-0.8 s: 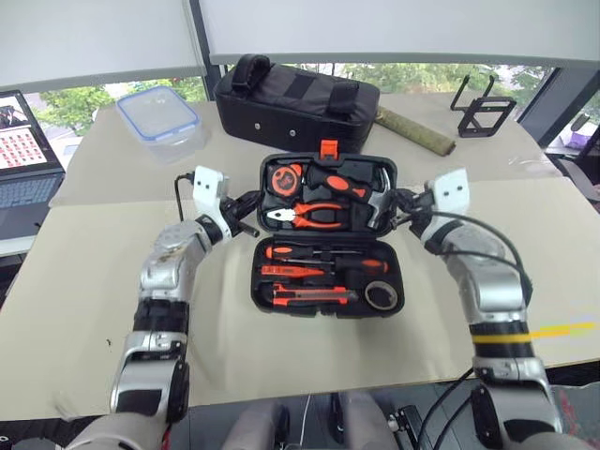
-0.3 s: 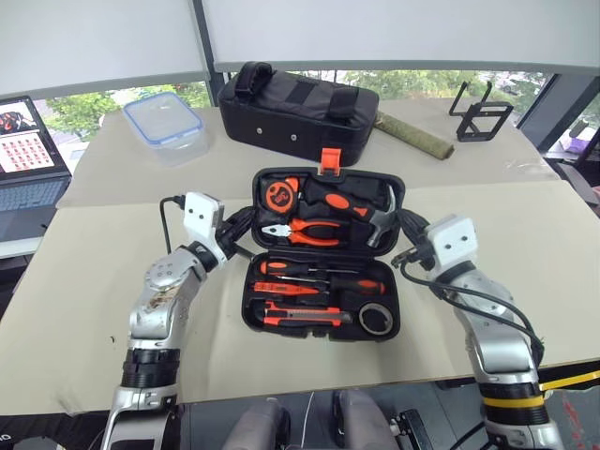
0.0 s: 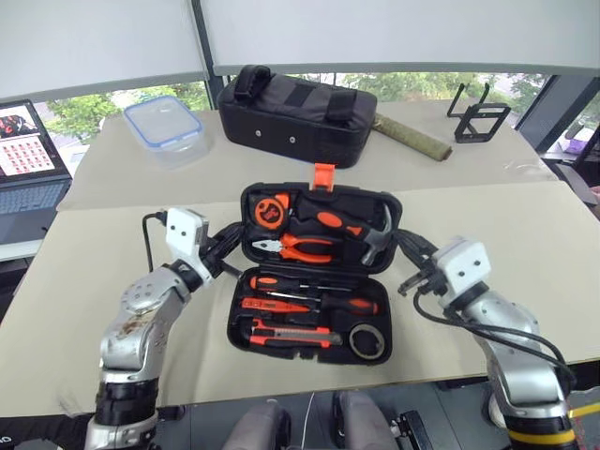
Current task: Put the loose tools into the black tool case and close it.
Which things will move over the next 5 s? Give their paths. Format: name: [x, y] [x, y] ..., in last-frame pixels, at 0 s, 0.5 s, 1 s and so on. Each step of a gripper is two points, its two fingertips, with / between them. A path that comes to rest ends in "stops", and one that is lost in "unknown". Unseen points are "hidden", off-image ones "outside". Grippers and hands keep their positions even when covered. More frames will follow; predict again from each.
black tool case with orange latch: [315, 273] [306, 296] [299, 321] [297, 332] [298, 329] [301, 323] [304, 317] stops
left gripper: [246, 230]/[243, 222] [238, 267]/[222, 257] [189, 330]/[169, 308] [208, 296]/[197, 277] [249, 260]/[247, 251] [256, 273]/[254, 263] [263, 286]/[261, 275] [282, 286]/[280, 276] [303, 296]/[300, 288] [323, 306]/[320, 300] [321, 305]/[322, 300]
right gripper: [393, 234]/[397, 229] [392, 271]/[396, 264] [390, 358]/[393, 325] [378, 404]/[380, 381] [368, 387]/[368, 383] [368, 347]/[369, 343] [369, 307]/[371, 304] [373, 299]/[374, 296] [367, 319]/[368, 315] [361, 338]/[362, 335] [361, 337]/[362, 334]

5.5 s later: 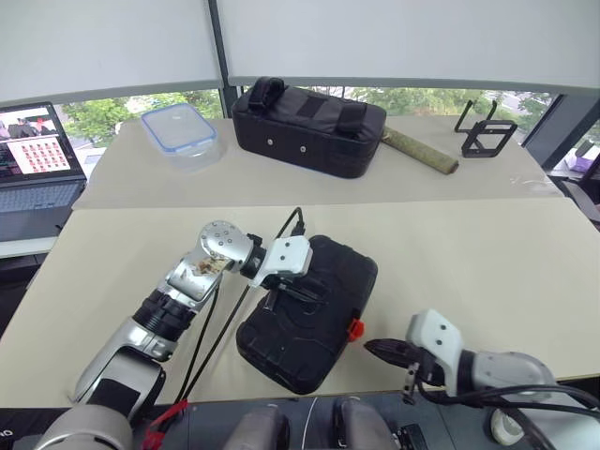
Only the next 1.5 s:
left gripper: [324, 303]/[323, 298] [326, 303]/[325, 299] [311, 302]/[313, 286] [255, 309]/[257, 268]
right gripper: [364, 347]/[365, 343] [355, 335]/[356, 331] [371, 331]/[374, 323] [414, 336]/[422, 307]

